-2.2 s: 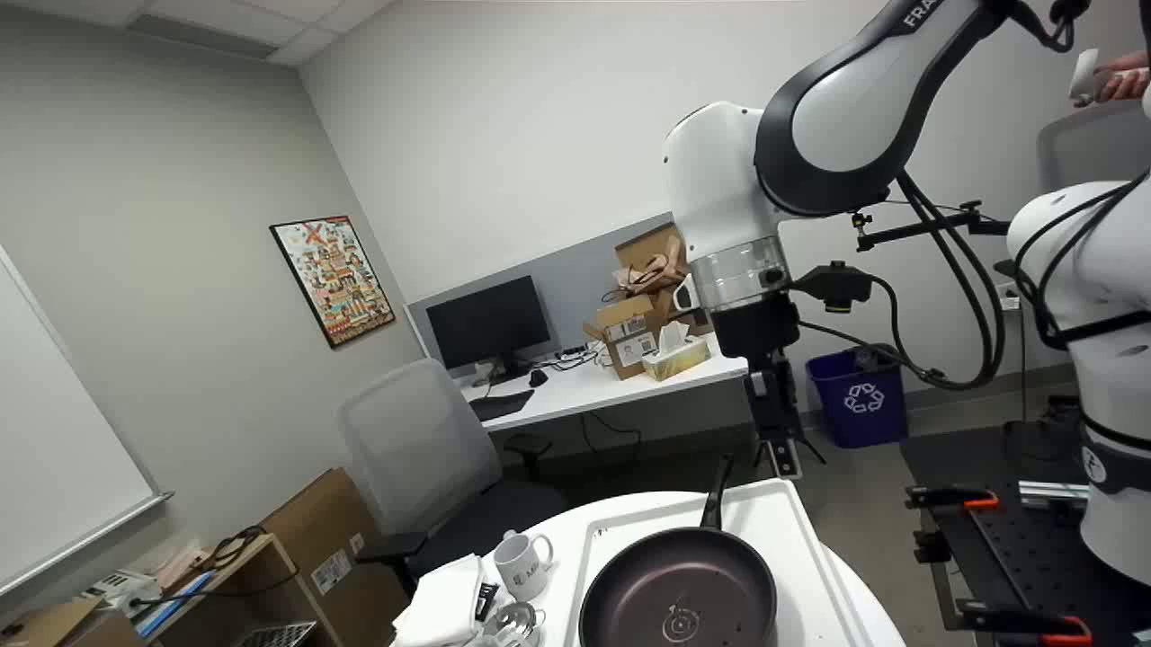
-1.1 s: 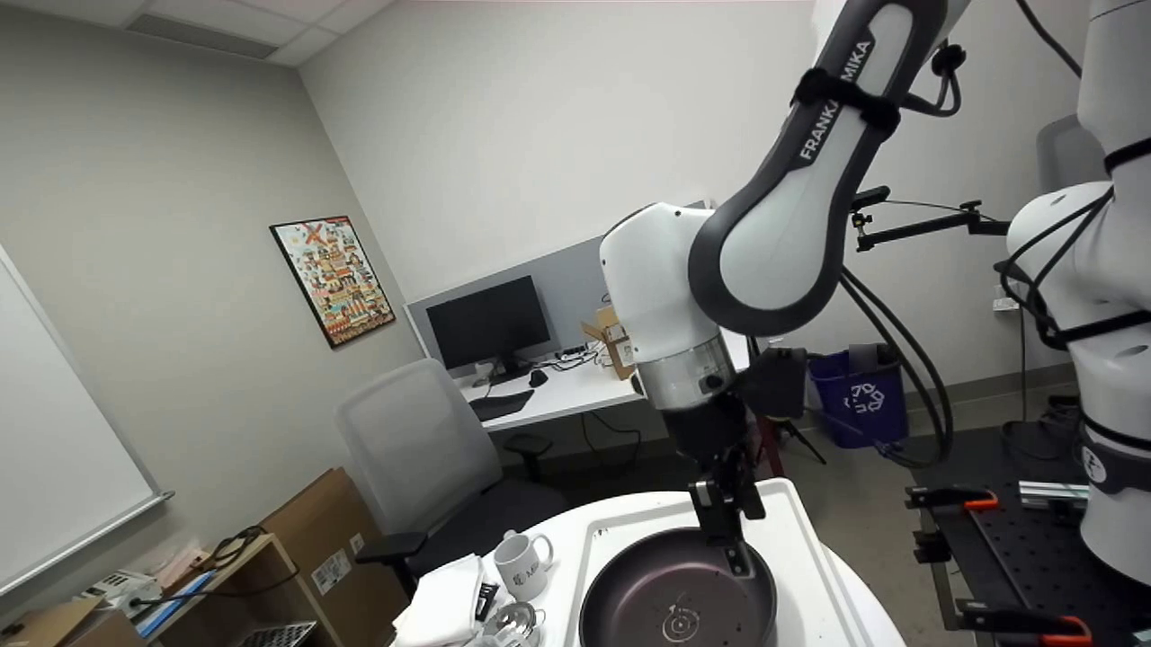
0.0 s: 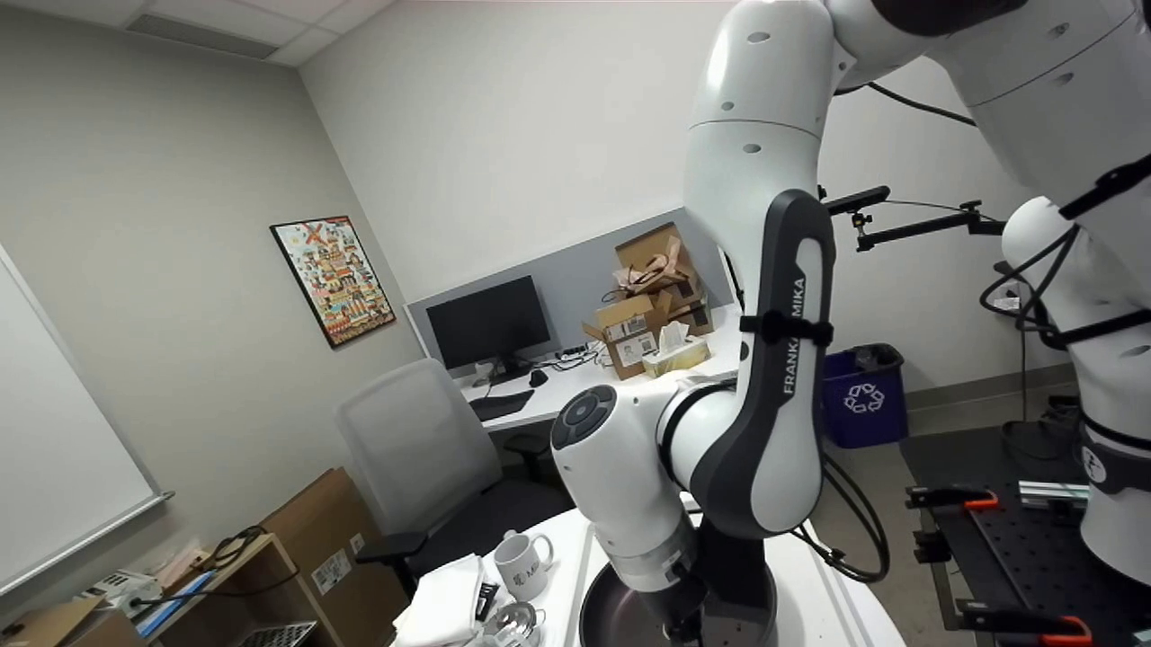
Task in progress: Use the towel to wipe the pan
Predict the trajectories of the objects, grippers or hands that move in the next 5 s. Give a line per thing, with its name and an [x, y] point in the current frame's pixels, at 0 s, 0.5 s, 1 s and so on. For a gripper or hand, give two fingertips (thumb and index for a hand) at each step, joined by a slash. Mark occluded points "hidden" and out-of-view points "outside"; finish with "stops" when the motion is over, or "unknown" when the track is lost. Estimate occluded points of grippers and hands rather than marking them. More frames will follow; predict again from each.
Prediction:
white VR controller: hidden hidden hidden hidden hidden [1117, 118] [1119, 87] [1126, 98] hidden [1146, 70] [1140, 66]
gripper: [710, 613]/outside outside outside outside outside outside outside outside outside outside outside

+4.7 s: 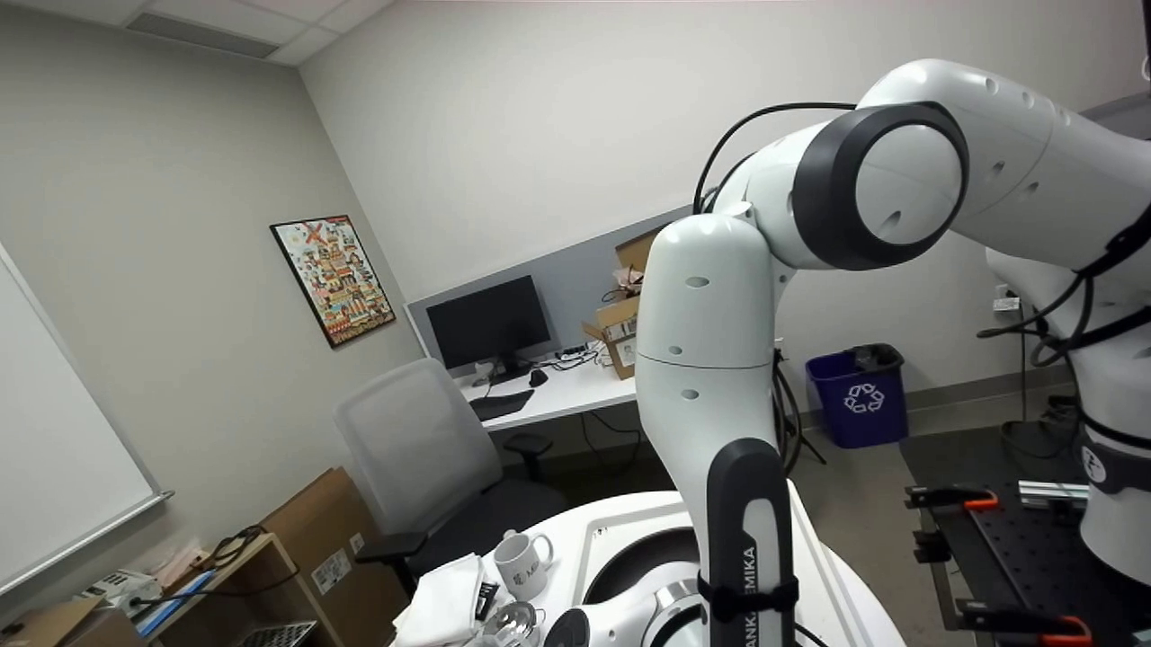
white VR controller: [1146, 70] [1135, 63] [1125, 55] [1121, 56] [1122, 63] [1124, 72] [1125, 81] [1126, 86] [1127, 80] [1123, 66] [1084, 18]
human hand: outside outside [1119, 59]/[1128, 84] [1119, 63]/[1128, 87] [1119, 68]/[1128, 92] [1119, 78]/[1123, 101] [1119, 88]/[1119, 110] [1119, 93]/[1115, 115] [1123, 86]/[1116, 111] [1117, 75]/[1111, 99] [1079, 20]/[1056, 50]

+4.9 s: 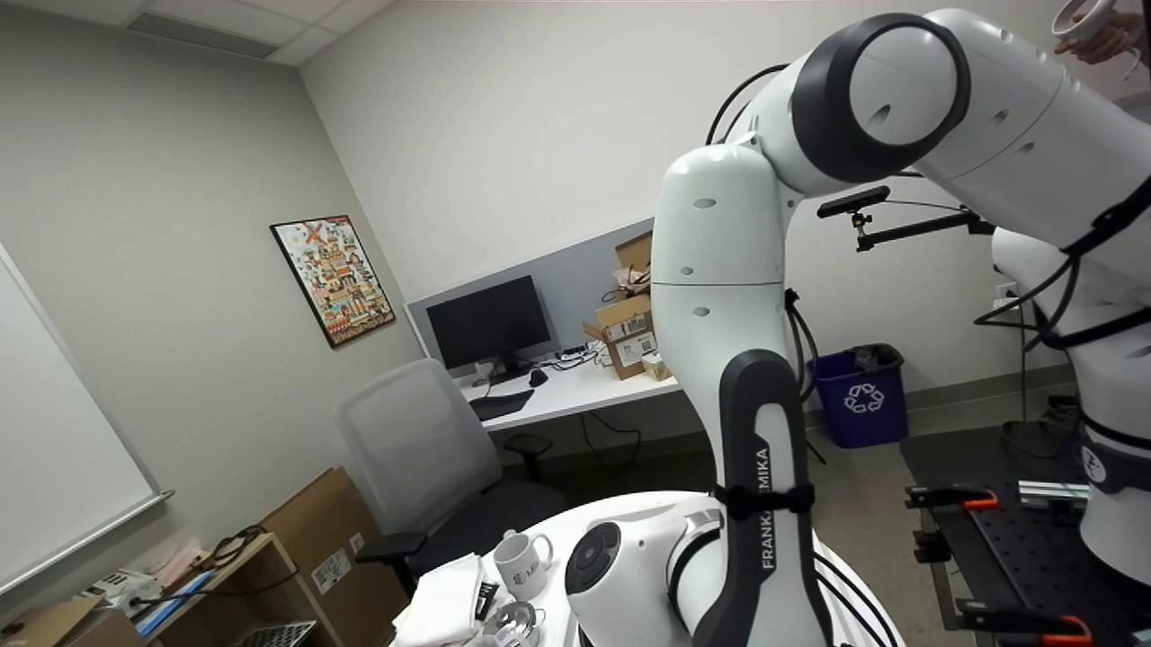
white towel: hidden hidden [671, 620] [662, 578] [674, 577] [678, 608] [678, 613] [682, 628] [677, 616] [673, 596] [665, 609]
white VR controller: [1084, 18] hidden [975, 67] [985, 104] hidden hidden [1081, 79] [1109, 93] [1080, 93] [1090, 96] [1127, 90]
human hand: [1079, 20]/[1056, 50] outside [977, 69]/[962, 91] [991, 104]/[973, 128] outside [1079, 86]/[1082, 105] [1072, 83]/[1075, 110] [1095, 102]/[1085, 125] [1066, 100]/[1059, 122] [1074, 103]/[1065, 125] outside
gripper: outside outside [685, 617]/[684, 629] [678, 549]/[673, 557] [687, 550]/[681, 556] [692, 588]/[686, 594] [693, 594]/[687, 600] [716, 629]/[710, 636] [708, 616]/[702, 623] [702, 573]/[696, 578] [695, 595]/[688, 600]

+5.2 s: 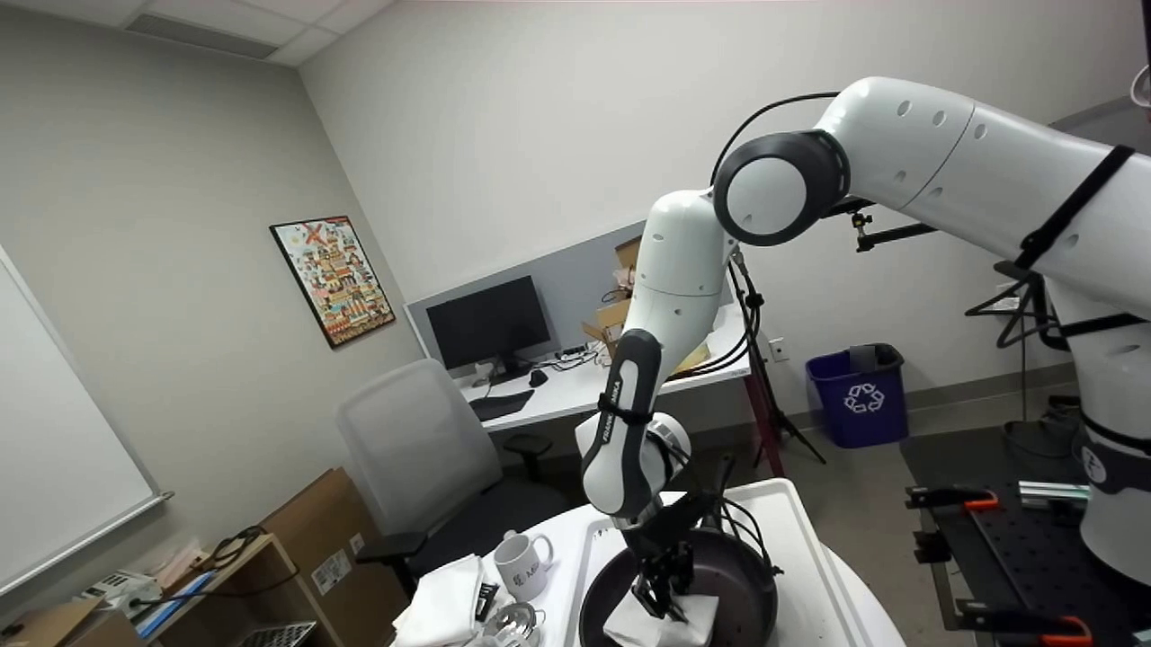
white towel: [660, 622] [682, 628] [705, 634] [691, 612] [678, 593] [666, 596] [659, 615] [652, 634] [663, 632] [682, 621] [702, 609]
black frying pan: [680, 595] [685, 593] [691, 591] [687, 581] [686, 580] [685, 581] [684, 581] [684, 582] [692, 579] [704, 574] [716, 569]
white VR controller: [1142, 86] [1138, 78] [1133, 70] [1121, 62] [1120, 61] [1123, 64] [1125, 70] [1127, 75] hidden hidden hidden
human hand: outside outside [1129, 79]/[1124, 95] [1109, 64]/[1099, 89] [1107, 63]/[1093, 88] [1111, 68]/[1098, 93] [1114, 78]/[1103, 101] [1116, 87]/[1108, 109] outside outside outside
gripper: [691, 614]/[685, 620] outside [735, 635]/[731, 643] [723, 598]/[718, 605] [702, 579]/[695, 584] [690, 574]/[683, 579] [681, 594]/[674, 599] [666, 630]/[658, 636] [668, 642]/outside [700, 633]/[694, 640] [730, 613]/[724, 619]

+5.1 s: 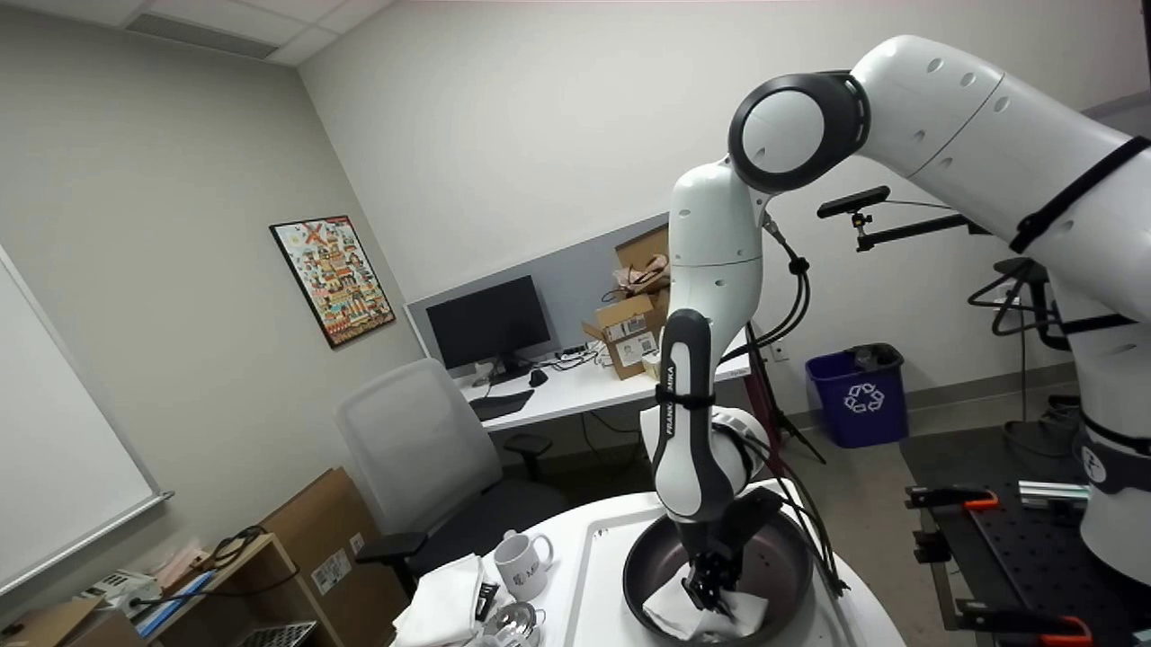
white towel: [705, 607] [724, 595] [731, 570] [720, 552] [707, 583] [704, 608] [707, 619] [696, 627] [694, 636] [700, 640] hidden
white VR controller: hidden [1129, 5] [1092, 26] [1084, 47] [1102, 45] hidden hidden hidden hidden [1103, 29] [1118, 40]
human hand: outside [1119, 5]/[1108, 19] [1081, 30]/[1067, 55] [1072, 51]/[1061, 74] [1088, 39]/[1076, 57] [1084, 0]/[1072, 5] outside outside outside [1104, 41]/[1101, 68] [1114, 49]/[1105, 77]
gripper: [732, 611]/[726, 617] [750, 598]/[744, 604] [756, 567]/[750, 571] [741, 544]/[734, 547] [729, 579]/[722, 583] [722, 605]/[715, 610] [716, 618]/[711, 625] outside [704, 645]/outside outside outside

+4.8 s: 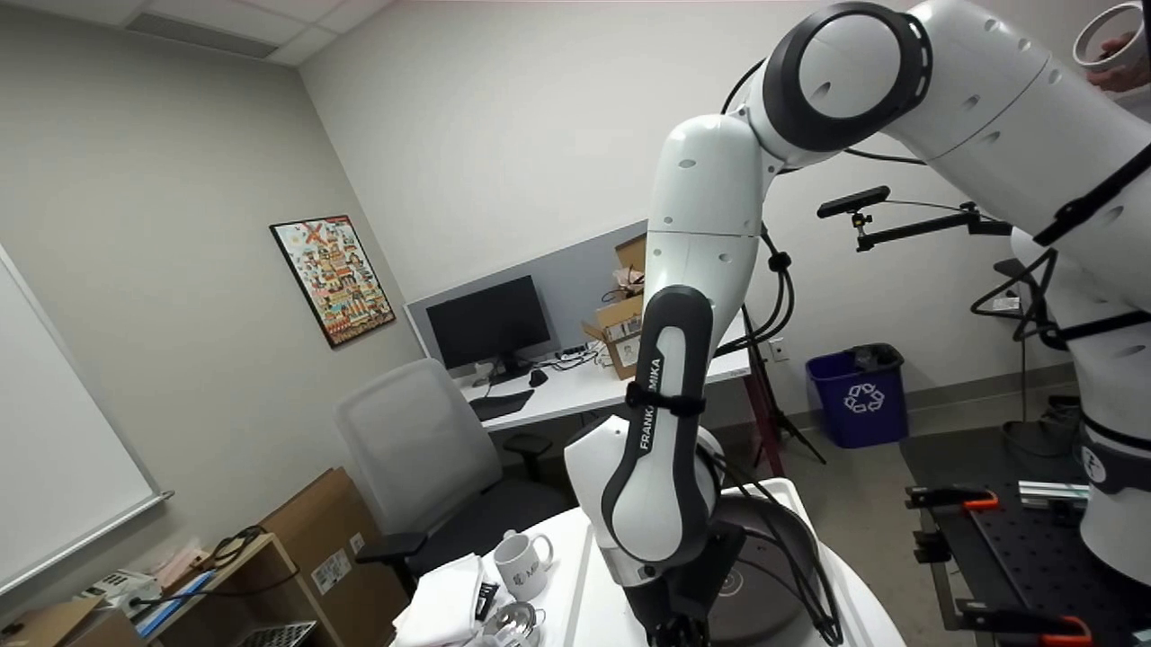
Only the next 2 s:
white VR controller: [1111, 43] [1128, 36] [1126, 29] [1110, 5] hidden
human hand: [1102, 49]/[1090, 79] [1129, 50]/[1125, 73] [1122, 40]/[1115, 65] [1102, 7]/[1095, 29] outside

